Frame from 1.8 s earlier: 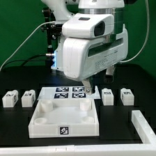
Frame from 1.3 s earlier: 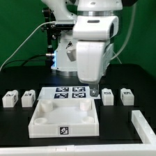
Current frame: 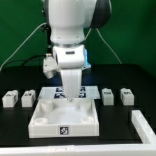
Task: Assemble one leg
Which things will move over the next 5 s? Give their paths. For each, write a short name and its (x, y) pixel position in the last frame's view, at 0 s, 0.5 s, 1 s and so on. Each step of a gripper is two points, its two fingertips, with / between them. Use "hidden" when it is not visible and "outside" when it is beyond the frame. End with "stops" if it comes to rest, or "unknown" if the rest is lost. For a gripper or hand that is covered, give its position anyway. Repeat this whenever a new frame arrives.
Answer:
white square tabletop: (65, 118) (67, 118) (69, 118) (68, 118) (85, 125) (97, 129) (97, 129) (98, 129) (102, 129) (104, 129) (104, 129)
gripper: (71, 98)/(68, 87) (66, 110)/(65, 97) (65, 104)/(65, 102) (65, 104)/(65, 102) (76, 108)/(76, 107) (93, 116)/(92, 114) (93, 116)/(92, 114) (97, 115)/(96, 114) (101, 115)/(101, 113) (101, 119)/(100, 109) (101, 122)/(100, 107)

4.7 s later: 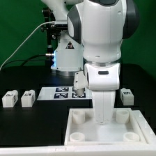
gripper: (101, 121)/(100, 107) (101, 121)/(99, 106) (104, 99)/(106, 87) (106, 93)/(124, 86) (124, 90)/(147, 89) (129, 89)/(151, 90) (123, 90)/(144, 91) (126, 91)/(147, 90) (121, 92)/(142, 92) (121, 96)/(141, 95) (126, 96)/(136, 95)

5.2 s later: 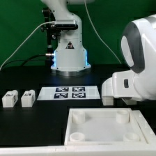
white table leg with tags: (128, 97) (128, 97) (128, 77) (127, 58) (115, 40) (116, 46) (114, 57) (125, 88) (130, 98) (130, 99) (129, 108)
gripper: (126, 96)/(136, 95) (126, 96)/(136, 95) (125, 77)/(136, 76) (121, 51)/(133, 50) (107, 27)/(119, 26) (105, 38)/(118, 36) (105, 44)/(118, 43) (114, 77)/(128, 75) (121, 87)/(135, 85) (121, 87)/(135, 85) (120, 99)/(134, 97)

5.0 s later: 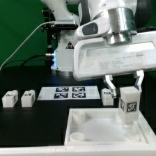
white table leg with tags: (129, 108) (133, 116) (136, 116) (136, 115) (135, 115) (134, 115) (134, 117) (134, 119) (134, 120) stops
gripper: (120, 99)/(134, 97) (123, 105)/(137, 103) (128, 105)/(142, 103) (126, 104)/(140, 102) (126, 105)/(139, 102) (124, 103)/(138, 101) (125, 107)/(138, 104) (126, 110)/(139, 108) (122, 111)/(143, 107) (117, 111)/(146, 107) (116, 104)/(145, 100)

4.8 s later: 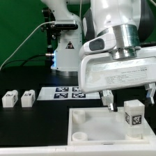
gripper: (117, 111)/(146, 106) (115, 101)/(145, 95) (120, 110)/(151, 103) (122, 120)/(152, 113) (129, 118)/(143, 115) (127, 118)/(142, 118) (125, 116)/(135, 120) (133, 115)/(134, 121) (126, 113)/(149, 120) (119, 119)/(152, 117) (129, 117)/(143, 119)

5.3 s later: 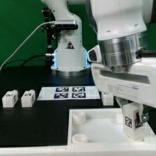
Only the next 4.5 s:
gripper: (130, 116)/(141, 120) (135, 116)/(138, 123) (122, 118)/(151, 122) (123, 121)/(149, 118) (126, 119)/(139, 121) (132, 117)/(136, 123) (130, 117)/outside (114, 123)/(148, 120) (119, 122)/(141, 121) (125, 120)/(138, 123)

